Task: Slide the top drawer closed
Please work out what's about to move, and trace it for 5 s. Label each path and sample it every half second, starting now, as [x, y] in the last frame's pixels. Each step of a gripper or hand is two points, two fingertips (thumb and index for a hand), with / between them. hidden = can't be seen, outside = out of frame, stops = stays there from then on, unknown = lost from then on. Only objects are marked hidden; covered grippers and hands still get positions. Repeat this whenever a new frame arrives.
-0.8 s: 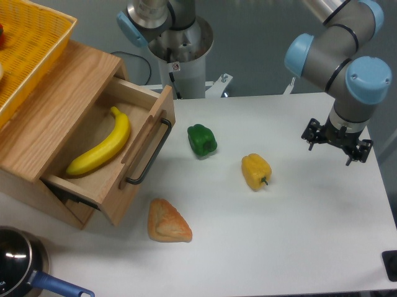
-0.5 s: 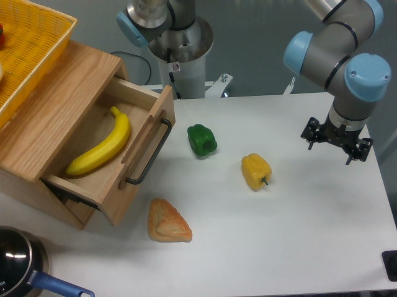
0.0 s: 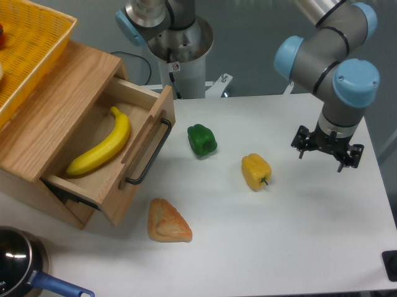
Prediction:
wooden top drawer with black handle: [114, 148] [114, 148] [114, 148] [114, 148] [114, 148] [114, 148] [114, 148] [113, 148] [110, 146] [101, 143] [90, 138]
yellow banana: [104, 146] [104, 146] [104, 146] [104, 146] [104, 146] [104, 146] [104, 146] [103, 145] [100, 144] [91, 140] [78, 135]
gripper: [340, 168]/[305, 156] [320, 169]/[282, 159] [253, 175]/[240, 170] [213, 176]/[210, 175] [200, 166]/[199, 165] [186, 153]/[185, 153] [178, 148]/[177, 148] [169, 148]/[168, 148] [163, 149]/[162, 148] [151, 148]/[150, 148] [135, 144]/[134, 144]

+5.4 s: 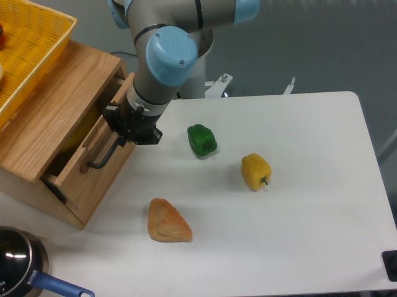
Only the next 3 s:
wooden top drawer with black handle: [81, 134] [75, 131] [70, 129] [65, 127] stops
human hand in dark sleeve: outside outside outside outside outside [70, 247]/[60, 226] [93, 200]/[80, 182]
gripper: [124, 143]/[123, 143] [116, 142]/[115, 141] [107, 140]/[106, 140] [100, 139]/[99, 138] [111, 143]/[106, 140] [183, 156]/[147, 140] [270, 144]/[232, 135]

